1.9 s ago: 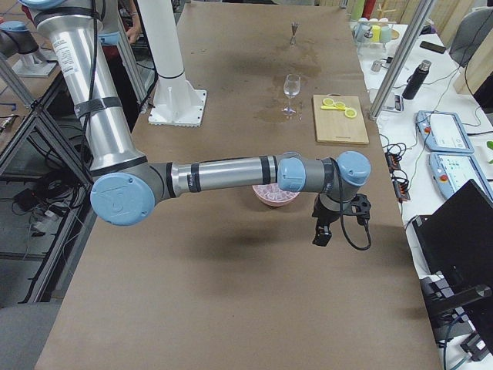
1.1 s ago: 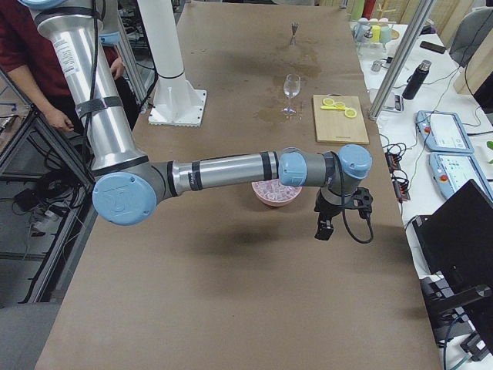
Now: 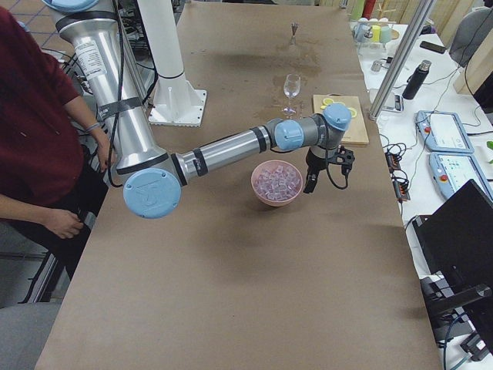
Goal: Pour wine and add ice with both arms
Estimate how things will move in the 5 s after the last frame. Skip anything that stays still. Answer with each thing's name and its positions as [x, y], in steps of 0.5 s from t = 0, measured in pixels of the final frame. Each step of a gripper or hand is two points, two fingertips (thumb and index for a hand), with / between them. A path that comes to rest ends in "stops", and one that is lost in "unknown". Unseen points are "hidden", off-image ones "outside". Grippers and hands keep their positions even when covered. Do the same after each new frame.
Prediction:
hand on the left: [102, 164]/[106, 171] [93, 192]/[98, 195] [85, 220]/[91, 219] [79, 218]/[83, 213] [74, 208]/[77, 200] [75, 211]/[81, 206] [76, 214]/[82, 209] [77, 217]/[84, 213] [75, 222]/[81, 217] [72, 226]/[79, 222] outside
hand on the right: [79, 220]/[82, 227] [79, 224]/[85, 227] [79, 229]/[87, 227] [76, 220]/[82, 216] [71, 209]/[75, 204] [69, 211]/[73, 206] [74, 212]/[79, 207] [79, 212]/[84, 209] [77, 213]/[82, 209] [73, 216]/[78, 210] [74, 221]/[79, 215]
robot's left gripper: outside outside [293, 5]/[290, 11] [290, 9]/[287, 15] [289, 15]/[286, 21] [288, 22]/[285, 29] [291, 26]/[288, 33] [293, 27]/[291, 35] [292, 28]/[290, 35] stops
robot's right gripper: [310, 173]/[306, 193] [294, 164]/[290, 182] [288, 165]/[283, 182] [289, 163]/[284, 180] [288, 168]/[284, 184] [291, 168]/[287, 184] [288, 170]/[284, 185] [285, 174]/[279, 189] [281, 172]/[276, 186] [275, 174]/[270, 187] [272, 179]/[268, 189]

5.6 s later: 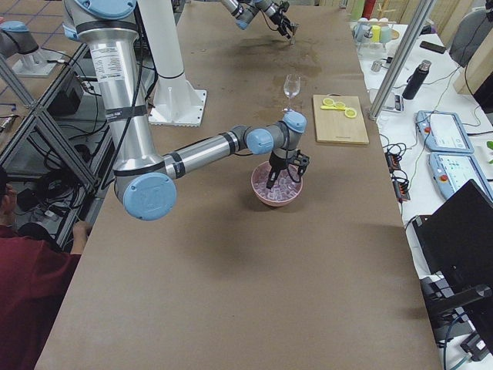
hand on the left: outside [52, 199]/[59, 193] [62, 207]/[68, 202] [77, 221]/[85, 218] [82, 226]/[91, 224] stops
hand on the right: [75, 227]/[80, 221] [75, 226]/[80, 221] [74, 228]/[79, 222] [72, 231]/[76, 225] [70, 233]/[75, 227] stops

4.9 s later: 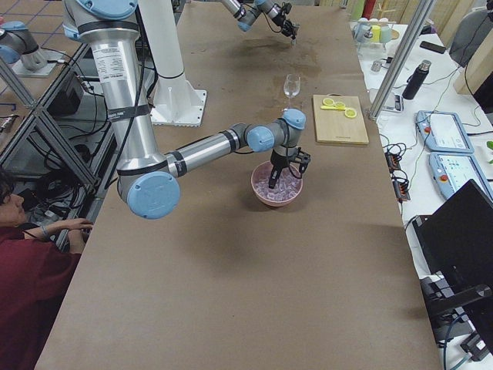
metal jigger: [295, 34] [295, 34] [295, 34] [295, 34] [295, 34] [296, 34] [297, 34] [298, 34] [300, 34] [307, 35] [315, 36]
robot's left gripper: [294, 34]/[292, 37] [294, 34]/[292, 38] [294, 34]/[293, 37] [294, 33]/[294, 36] [295, 34]/[294, 36] [295, 34]/[294, 36] [295, 34]/[295, 35] [296, 34]/[295, 35] [299, 34]/[299, 36] [307, 36]/[306, 37] [315, 36]/[314, 38]

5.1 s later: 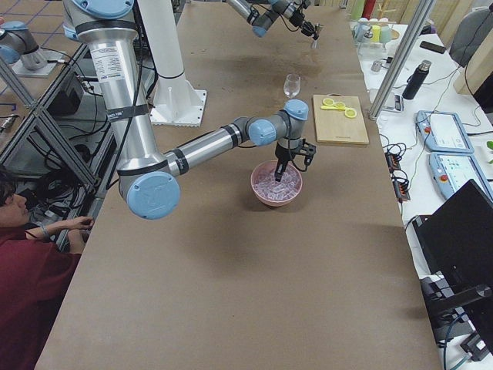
metal jigger: [317, 36] [316, 42] [315, 48] [312, 49] [308, 50] [300, 58] [298, 60] [297, 62] [295, 64] stops
clear ice cube: [278, 180] [282, 176] [285, 171] [289, 168] [294, 165] [295, 164] [297, 161] [298, 158] [300, 154] [301, 148] [302, 143]
robot's left gripper: [316, 36]/[315, 37] [317, 41]/[317, 43] [315, 50]/[314, 52] [310, 50]/[310, 51] [307, 50]/[306, 52] [299, 60]/[297, 63] [298, 62]/[296, 64] [296, 60]/[294, 63] [296, 62]/[293, 65] [294, 65]/[291, 68] [294, 66]/[291, 69]
robot's right gripper: [280, 176]/[278, 181] [284, 170]/[282, 175] [287, 167]/[285, 173] [293, 162]/[291, 167] [296, 160]/[294, 165] [297, 159]/[296, 164] [299, 156]/[297, 161] [300, 153]/[299, 159] [300, 149]/[299, 154] [302, 142]/[301, 147] [304, 135]/[302, 140]

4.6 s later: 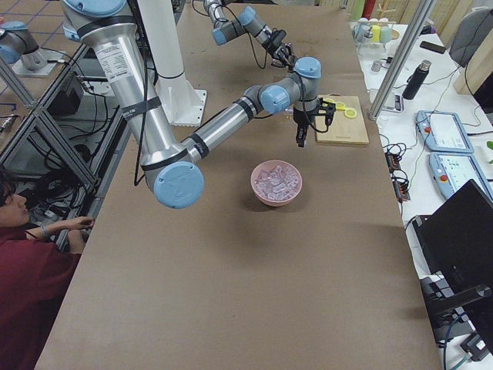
clear ice cube: [301, 146] [302, 142] [303, 137] [303, 134] stops
robot's right gripper: [303, 141]/[301, 146] [304, 134]/[302, 139] [305, 131]/[303, 136] [305, 129]/[304, 135] [305, 127]/[304, 132] stops

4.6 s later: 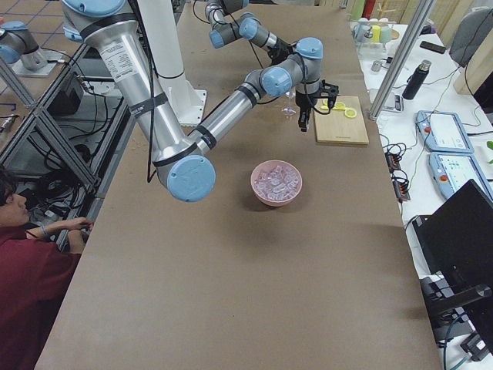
clear ice cube: [303, 131] [304, 131] [304, 130] [304, 130] [304, 127] [304, 123] [304, 118] [309, 105] [310, 92] [310, 79] [304, 77]
robot's left gripper: [302, 60]/[299, 64] [302, 60]/[299, 63] [302, 58]/[299, 61] [302, 57]/[300, 60] [302, 56]/[299, 59] [298, 60]/[295, 64] [302, 57]/[299, 60] [301, 52]/[298, 55] [295, 46]/[293, 49] [293, 42]/[291, 44] [288, 32]/[286, 34]
robot's right gripper: [305, 126]/[304, 131] [305, 125]/[304, 130] [305, 125]/[304, 130] [306, 125]/[304, 130] [306, 122]/[305, 127] [305, 118]/[304, 124] [305, 113]/[305, 118] [309, 100]/[309, 105] [314, 83]/[314, 89] [309, 75]/[309, 79] [301, 72]/[302, 76]

